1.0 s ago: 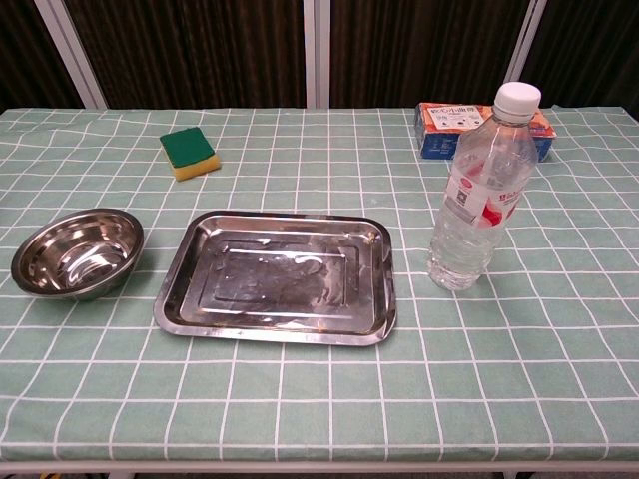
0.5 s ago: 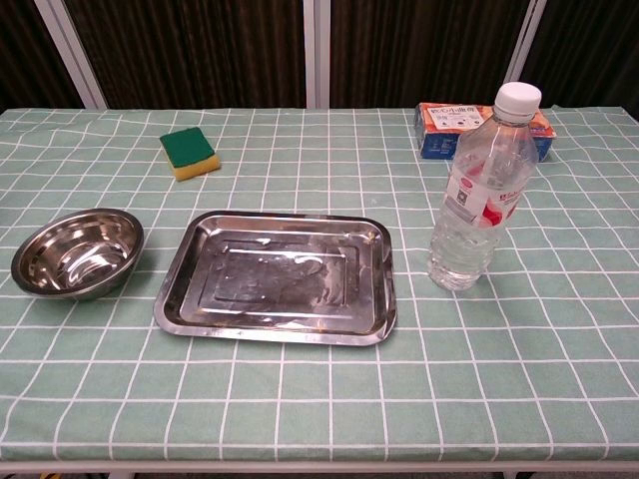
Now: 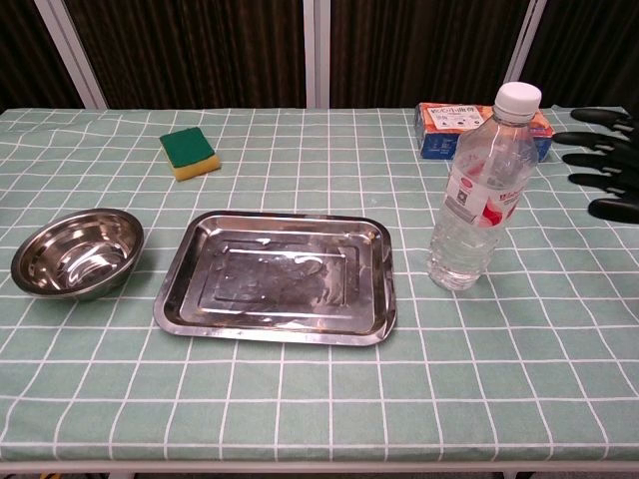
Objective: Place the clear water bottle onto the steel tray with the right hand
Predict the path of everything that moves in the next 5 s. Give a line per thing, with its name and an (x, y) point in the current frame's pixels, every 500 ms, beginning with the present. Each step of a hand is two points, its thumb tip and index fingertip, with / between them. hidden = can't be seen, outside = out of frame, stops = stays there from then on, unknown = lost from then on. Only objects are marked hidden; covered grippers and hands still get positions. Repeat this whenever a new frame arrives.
clear water bottle: (482, 194) (478, 193) (481, 194) (481, 183) (474, 140) (471, 116) (444, 104) (375, 109) (364, 122) (336, 138) (304, 178)
right robot hand: (590, 208)/(572, 114) (465, 225)/(453, 127) (448, 213)/(435, 162) (447, 185)/(447, 160) (436, 145)/(441, 116) (429, 121)/(438, 92) (401, 108)/(411, 79) (330, 112)/(341, 81) (317, 126)/(328, 95) (289, 143)/(301, 112) (259, 188)/(270, 150)

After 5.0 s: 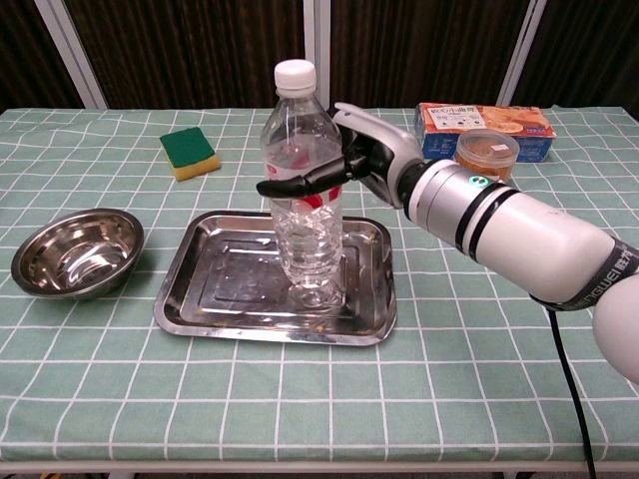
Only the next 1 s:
clear water bottle: (304, 178) (294, 198) (294, 198)
right robot hand: (259, 188)/(270, 150) (271, 219)/(260, 120) (442, 220)/(391, 113)

